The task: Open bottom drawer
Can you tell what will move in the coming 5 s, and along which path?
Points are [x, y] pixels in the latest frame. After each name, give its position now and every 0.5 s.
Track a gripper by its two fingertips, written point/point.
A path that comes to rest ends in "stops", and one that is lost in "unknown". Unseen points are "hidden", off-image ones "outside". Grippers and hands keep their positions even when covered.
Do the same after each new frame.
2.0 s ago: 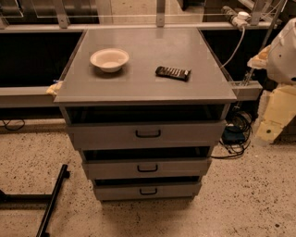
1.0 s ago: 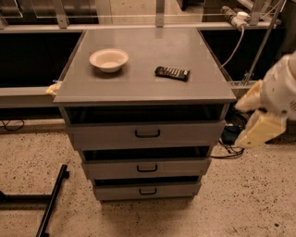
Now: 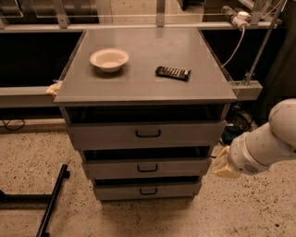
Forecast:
robot gripper with yellow fingers: [212, 166]/[212, 172] [208, 174]/[209, 179] [204, 193]/[206, 198] [189, 194]/[190, 198] [184, 197]/[185, 201] [185, 202]/[186, 206] [181, 206]/[183, 211] [177, 204]/[178, 207] [178, 204]/[179, 207] [179, 202]/[180, 210] [179, 196]/[181, 215]

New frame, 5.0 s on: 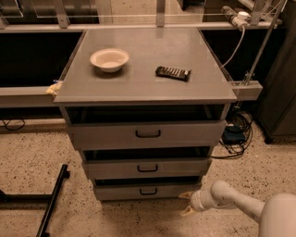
robot gripper with yellow fingers: [179, 196]/[181, 215] [180, 190]/[184, 216] [182, 183]/[186, 217] [184, 178]/[189, 218] [186, 177]/[190, 216] [185, 177]/[188, 214] [185, 177]/[187, 213] [184, 178]/[188, 215] [185, 180]/[191, 217] [186, 184]/[193, 221] [188, 187]/[195, 224]

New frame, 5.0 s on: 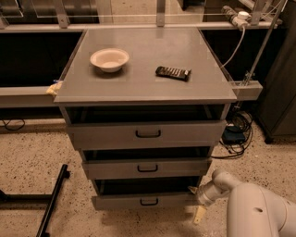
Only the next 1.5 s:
gray drawer with black handle: [148, 194] [148, 197] [148, 200] [148, 203]
robot gripper with yellow fingers: [188, 187]/[195, 224] [189, 192]/[199, 229] [190, 199]/[205, 235] [190, 205]/[211, 235]

